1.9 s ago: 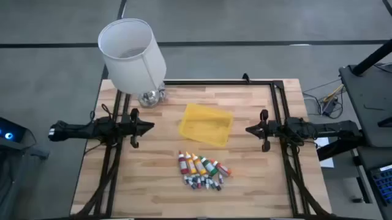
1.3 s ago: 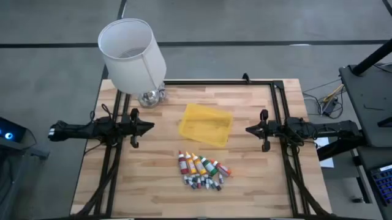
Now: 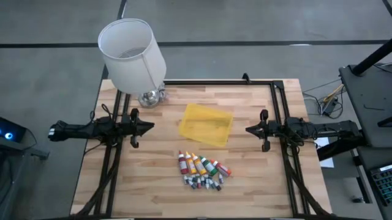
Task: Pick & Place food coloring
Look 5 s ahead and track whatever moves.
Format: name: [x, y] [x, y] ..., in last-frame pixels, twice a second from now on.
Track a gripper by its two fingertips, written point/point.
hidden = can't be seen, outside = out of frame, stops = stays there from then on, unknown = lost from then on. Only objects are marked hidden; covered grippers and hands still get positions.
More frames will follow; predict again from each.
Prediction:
robot's right gripper: [245, 130]/[245, 130] [245, 129]/[245, 129] [245, 126]/[245, 126] [246, 125]/[246, 125] [256, 116]/[256, 116] [271, 109]/[270, 109] [293, 94]/[293, 93] [281, 83]/[281, 83] [252, 98]/[252, 98] [227, 114]/[227, 113] [212, 137]/[212, 137]

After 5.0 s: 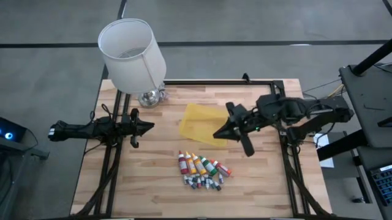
robot's right gripper: [212, 137]/[212, 137] [201, 154]/[201, 154] [203, 159]/[203, 159] [212, 146]/[212, 146] [214, 147]/[214, 147] [216, 152]/[217, 149] [219, 162]/[222, 155] [221, 170]/[223, 163] stops

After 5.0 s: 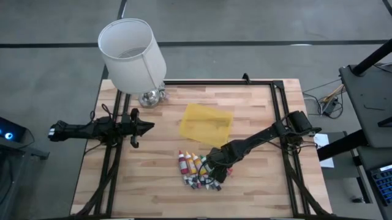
red food coloring bottle: [223, 167] [219, 161] [215, 155] [211, 142] [211, 119] [222, 118] [236, 127] [233, 142] [233, 151] [230, 156] [225, 160]
robot's right gripper: [220, 171]/[223, 165] [220, 169]/[223, 164] [217, 167]/[219, 164] [207, 140]/[210, 136] [209, 120]/[212, 116] [217, 121]/[220, 118] [235, 129]/[238, 126] [229, 148]/[230, 143] [230, 155]/[230, 149] [228, 160]/[228, 155] [221, 165]/[220, 160]

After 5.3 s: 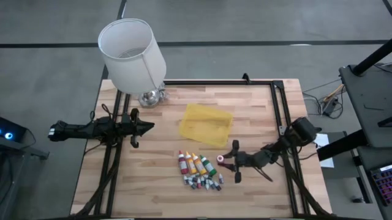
red food coloring bottle: [221, 160] [217, 157] [216, 156] [217, 156] [218, 158] [218, 158] [218, 157] [218, 157] [218, 157] [218, 157] [220, 147]
robot's right gripper: [217, 163]/[217, 158] [213, 159]/[213, 154] [213, 159]/[213, 154] [213, 159]/[213, 154] [213, 162]/[214, 155] [214, 160]/[215, 153] [214, 160]/[215, 151] [214, 160]/[215, 151] [214, 159]/[215, 151] [214, 157]/[215, 153] [216, 148]/[217, 144]

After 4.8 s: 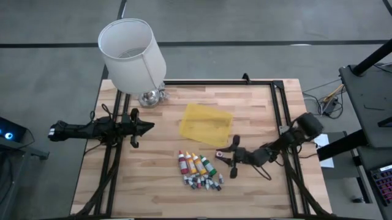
red food coloring bottle: [219, 155] [221, 136] [222, 119] stops
robot's right gripper: [215, 155]/[215, 151] [217, 134]/[218, 129] [218, 115]/[220, 112] [219, 110]/[221, 107] [218, 112]/[221, 109] [221, 114]/[223, 111] [221, 115]/[224, 112] [221, 116]/[224, 112] [220, 114]/[225, 109] [220, 118]/[224, 112] [215, 131]/[218, 124]

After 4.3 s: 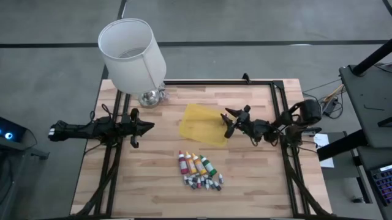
robot's right gripper: [221, 114]/[224, 109] [217, 127]/[220, 121] [212, 132]/[215, 125] [202, 140]/[206, 134] [198, 154]/[203, 147] [198, 156]/[203, 150] [201, 160]/[207, 154] [202, 163]/[208, 156] stops

